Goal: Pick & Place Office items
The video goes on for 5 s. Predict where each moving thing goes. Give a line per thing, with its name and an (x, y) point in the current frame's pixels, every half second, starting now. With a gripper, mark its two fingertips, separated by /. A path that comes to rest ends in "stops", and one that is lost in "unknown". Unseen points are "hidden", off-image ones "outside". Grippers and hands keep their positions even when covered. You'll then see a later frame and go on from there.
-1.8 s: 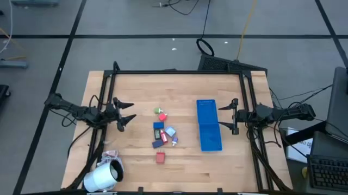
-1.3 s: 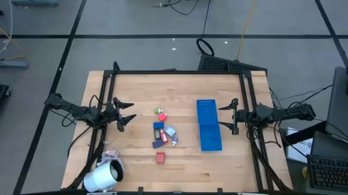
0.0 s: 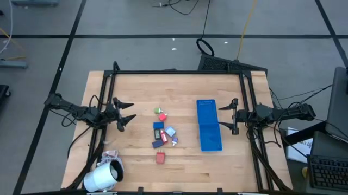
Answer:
green and white charger plug: (158, 111) (158, 111) (158, 111) (158, 111) (158, 111) (158, 111) (158, 111) (158, 111) (159, 110) (162, 108) (166, 105)
robot's left gripper: (134, 105)/(136, 115) (134, 105)/(136, 115) (129, 98)/(128, 106) (128, 95)/(129, 102) (138, 102)/(141, 108) (143, 104)/(147, 111) (152, 104)/(154, 114) (157, 106)/(159, 116) (157, 108)/(158, 115) (157, 107)/(158, 112) (163, 102)/(164, 106)

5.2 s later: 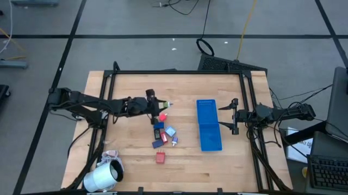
green and white charger plug: (167, 105) (172, 108) (178, 111) (181, 113) (182, 114) (183, 114) (183, 115) (183, 115) (190, 112) (203, 109) (207, 107)
robot's left gripper: (167, 102)/(168, 107) (172, 107)/(173, 112) (178, 110)/(178, 114) (181, 110)/(181, 115) (182, 112)/(182, 116) (182, 112)/(182, 117) (182, 112)/(182, 117) (182, 112)/(182, 118) (180, 109)/(181, 119) (176, 104)/(176, 113) (173, 100)/(173, 108)
robot's right gripper: (217, 122)/(217, 111) (220, 120)/(219, 108) (222, 110)/(222, 100) (212, 111)/(215, 102) (196, 115)/(199, 104) (182, 119)/(185, 107) (181, 118)/(182, 110) (182, 117)/(182, 112) (188, 115)/(189, 110) (203, 110)/(204, 105) (207, 108)/(209, 105)

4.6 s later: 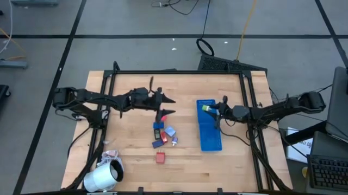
robot's left gripper: (175, 102)/(175, 111) (173, 100)/(173, 109) (173, 101)/(173, 109) (173, 101)/(173, 110) (173, 102)/(173, 110) (172, 104)/(173, 112) (161, 114)/(162, 121) (160, 115)/(163, 121) (162, 116)/(165, 122) (163, 115)/(165, 121) (166, 113)/(168, 118)
robot's right gripper: (205, 110)/(206, 106) (206, 108)/(208, 105) (202, 109)/(204, 105) (202, 111)/(204, 108) (196, 110)/(200, 104) (198, 105)/(201, 98) (202, 104)/(205, 97) stops

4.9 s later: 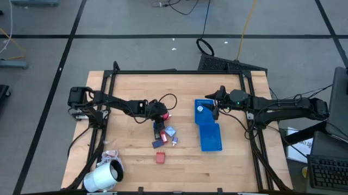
pink-red charger plug: (165, 116) (179, 111) (182, 107) (162, 94) (151, 95) (170, 105) (175, 113) (180, 122) (181, 123) (181, 123) (184, 121)
robot's left gripper: (165, 115)/(166, 119) (179, 108)/(179, 113) (181, 104)/(181, 109) (160, 93)/(161, 97) (151, 94)/(152, 98) (170, 104)/(170, 109) (181, 120)/(180, 125) stops
robot's right gripper: (202, 103)/(204, 96) (202, 105)/(205, 99) (203, 104)/(205, 98) (203, 105)/(205, 99) (200, 104)/(201, 98) (189, 109)/(191, 102) (185, 120)/(186, 110) (187, 126)/(187, 116) (184, 127)/(184, 117) (181, 127)/(181, 118) (181, 125)/(181, 120)

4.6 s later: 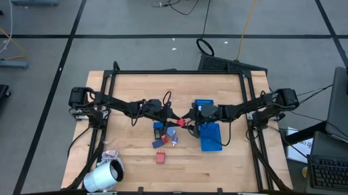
pink-red charger plug: (181, 123) (184, 121) (188, 118) (195, 112) (203, 104) (205, 104) (206, 106) hidden hidden hidden (205, 109)
robot's left gripper: (180, 120)/(180, 125) (181, 120)/(180, 125) (179, 113)/(178, 123) (174, 104)/(174, 116) stops
robot's right gripper: (181, 126)/(181, 118) (181, 125)/(181, 120) (185, 122)/(185, 117) (196, 115)/(197, 110) (207, 106)/(210, 101) (206, 106)/(209, 102) (205, 110)/(208, 106) (205, 110)/(207, 106) (205, 111)/(207, 108) (204, 112)/(208, 107) (204, 109)/(208, 103)

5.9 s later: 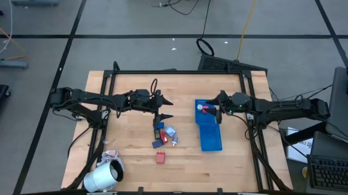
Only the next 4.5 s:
robot's left gripper: (173, 104)/(173, 116) (173, 104)/(173, 116) (173, 105)/(173, 116) (173, 104)/(174, 116) (157, 97)/(157, 108) (136, 98)/(134, 112) (140, 104)/(138, 116) (130, 102)/(129, 114) (135, 106)/(133, 118) (135, 106)/(133, 118)
robot's right gripper: (204, 108)/(205, 102) (205, 112)/(206, 106) (207, 114)/(207, 108) (207, 112)/(206, 105) (207, 113)/(206, 106) (207, 113)/(206, 106) (207, 113)/(206, 106) (207, 113)/(206, 106) (207, 113)/(206, 106) (207, 122)/(205, 114)

